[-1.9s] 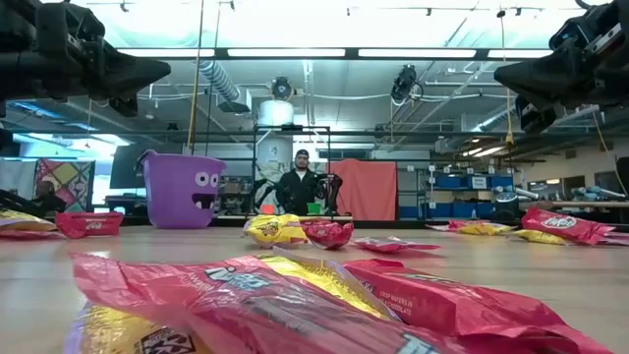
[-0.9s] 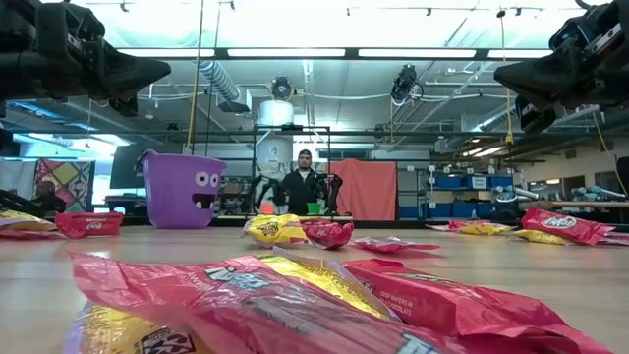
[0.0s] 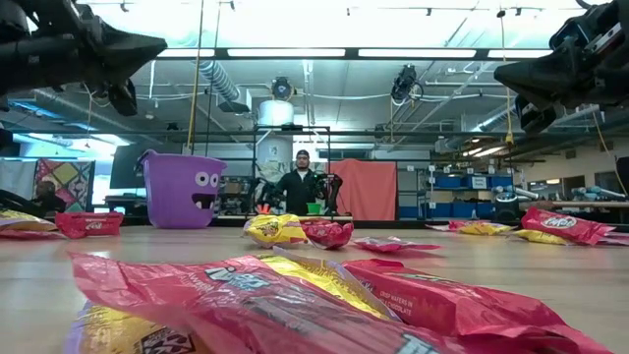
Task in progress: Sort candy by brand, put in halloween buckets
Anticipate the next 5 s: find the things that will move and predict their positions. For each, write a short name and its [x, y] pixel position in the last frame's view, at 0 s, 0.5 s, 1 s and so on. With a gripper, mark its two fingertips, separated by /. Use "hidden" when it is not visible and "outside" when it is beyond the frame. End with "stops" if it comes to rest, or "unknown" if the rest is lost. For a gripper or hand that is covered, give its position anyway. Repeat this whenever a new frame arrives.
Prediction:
yellow candy packet: [20, 221] [20, 221] [20, 221] [20, 221] [20, 221] [20, 221] [20, 221] [20, 221] [16, 221] [58, 204] [133, 177]
robot's left gripper: [167, 44]/[166, 43] [168, 46]/[168, 44] [170, 57]/[170, 54] [180, 34]/[179, 30] [203, 18]/[204, 15] [200, 90]/[207, 79] [95, 151]/[103, 151] [66, 193]/[70, 200] [28, 220]/[34, 229] [38, 224]/[39, 225] [145, 177]/[145, 177]
robot's right gripper: [494, 75]/[492, 78] [490, 51]/[489, 54] [507, 52]/[506, 55] [488, 37]/[487, 45] [446, 3]/[447, 15] [435, 35]/[439, 43] [422, 76]/[427, 82] [420, 80]/[424, 85] [420, 83]/[424, 87] [417, 79]/[421, 83] [416, 79]/[420, 83]

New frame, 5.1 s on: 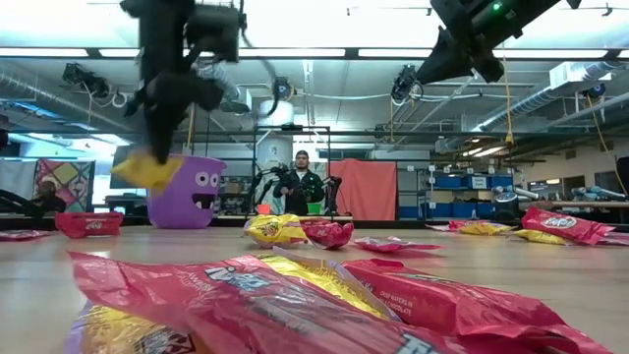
yellow candy packet: [147, 172] [191, 136] [182, 142] [184, 145] hidden hidden hidden hidden hidden hidden hidden
robot's left gripper: [165, 162]/[165, 162] [200, 130]/[200, 130] [191, 136]/[191, 136] [192, 141]/[192, 141] [194, 164]/[200, 164] [202, 148]/[211, 147] [266, 139]/[273, 136] [283, 207]/[289, 207] [283, 227]/[291, 228] [281, 230]/[282, 230] [273, 209]/[273, 209]
robot's right gripper: [416, 79]/[420, 83] [413, 76]/[417, 82] [403, 94]/[407, 99] [383, 80]/[387, 87] [396, 97]/[401, 103] [401, 90]/[405, 97] [410, 77]/[414, 84] [431, 86]/[435, 94] [430, 87]/[433, 95] [418, 73]/[422, 82] [411, 64]/[415, 73]

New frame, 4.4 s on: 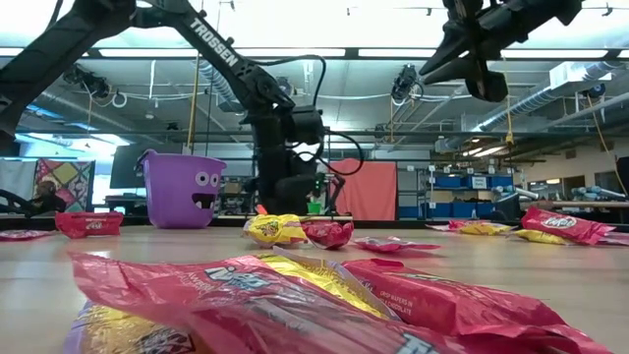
yellow candy packet: hidden [287, 203] [282, 171] [251, 139] [213, 142] hidden hidden hidden hidden hidden hidden
yellow candy packet: [484, 228] [484, 228] [484, 228] [484, 228] [484, 228] [484, 228] [484, 228] [484, 228] [480, 228] [481, 228] [456, 197]
robot's left gripper: [281, 229]/[285, 230] [270, 218]/[271, 218] [279, 159]/[279, 159] [232, 127]/[232, 127] [198, 130]/[198, 130] [176, 163]/[177, 163] [197, 142]/[202, 140] [250, 106]/[252, 101] [258, 100]/[261, 95] [262, 96]/[265, 92] [270, 95]/[272, 91]
robot's right gripper: [419, 75]/[423, 83] [412, 66]/[416, 75] [409, 68]/[413, 76] [399, 73]/[403, 81] [397, 73]/[402, 81] [401, 79]/[406, 87] [450, 136]/[463, 142] [466, 186]/[475, 186] [478, 225]/[486, 223] [475, 238]/[481, 235] [448, 197]/[449, 197]

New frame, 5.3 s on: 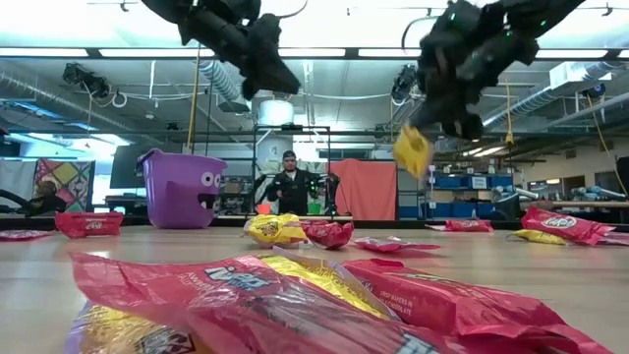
yellow candy packet: [414, 151] [384, 96] [361, 79] [322, 88] [242, 126] [198, 146] hidden hidden hidden hidden hidden
yellow candy packet: [541, 237] [541, 237] [541, 237] [541, 237] [541, 237] [541, 237] [541, 237] [541, 237] [545, 237] [547, 232] [512, 204]
red KitKat packet: [566, 226] [566, 226] [566, 226] [566, 226] [566, 226] [566, 226] [566, 226] [566, 226] [569, 227] [579, 227] [587, 228]
robot's left gripper: [300, 91]/[302, 86] [341, 75]/[340, 62] [355, 74]/[350, 55] [342, 66]/[342, 65] [247, 122]/[247, 122] [206, 140]/[206, 140] [189, 142]/[197, 140] [240, 125]/[247, 118] [281, 106]/[286, 95] [291, 98]/[296, 86] [298, 96]/[303, 84]
robot's right gripper: [410, 125]/[411, 125] [387, 61]/[387, 62] [361, 48]/[361, 48] [354, 57]/[355, 63] [413, 146]/[424, 156] [434, 150]/[444, 159] [468, 162]/[478, 169] [507, 196]/[519, 199] [501, 207]/[507, 208] [551, 247]/[554, 241] [489, 212]/[490, 212]

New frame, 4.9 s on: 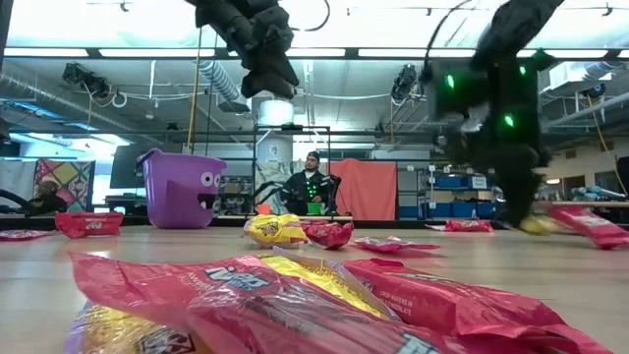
yellow candy packet: [539, 225] [405, 121] [406, 109] [391, 111] [376, 113] [339, 116] [216, 121] [188, 146] hidden hidden hidden
red KitKat packet: [590, 226] [577, 235] stops
robot's left gripper: [293, 96]/[298, 84] [349, 99]/[353, 84] [384, 108]/[393, 90] [385, 106]/[396, 88] [388, 101]/[394, 92] [332, 113]/[332, 113] [214, 119]/[214, 119] [180, 146]/[181, 146] [168, 160]/[178, 158] [195, 99]/[206, 89] [203, 80]/[214, 68]
robot's right gripper: [518, 227]/[518, 227] [389, 107]/[389, 107] [394, 96]/[394, 96] [394, 96]/[394, 97] [384, 88]/[384, 89] [384, 99]/[390, 107] [398, 119]/[404, 128] [388, 124]/[390, 135] [361, 161]/[364, 173] [286, 167]/[288, 183] [284, 230]/[286, 237]

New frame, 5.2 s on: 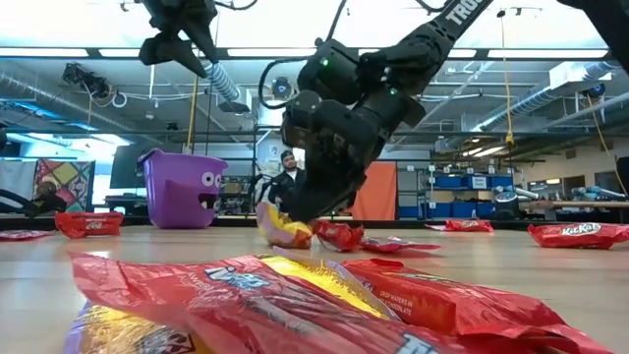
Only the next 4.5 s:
yellow candy packet: [282, 228] [284, 129] [292, 90] [294, 90] [274, 91] [235, 116] hidden hidden hidden hidden
robot's left gripper: [207, 77]/[218, 64] [257, 82]/[268, 62] [279, 101]/[289, 80] [293, 81]/[293, 81] [262, 85]/[262, 85] [202, 129]/[203, 129] [181, 140]/[193, 135] [202, 111]/[211, 102] [221, 83]/[225, 69] [258, 57]/[261, 33]
robot's right gripper: [290, 225]/[290, 226] [293, 123]/[293, 123] [299, 83]/[300, 83] [300, 85]/[300, 85] [296, 90]/[302, 97] [304, 104]/[315, 114] [297, 115]/[308, 128] [275, 127]/[290, 147] [279, 75]/[286, 106] [340, 38]/[337, 80]

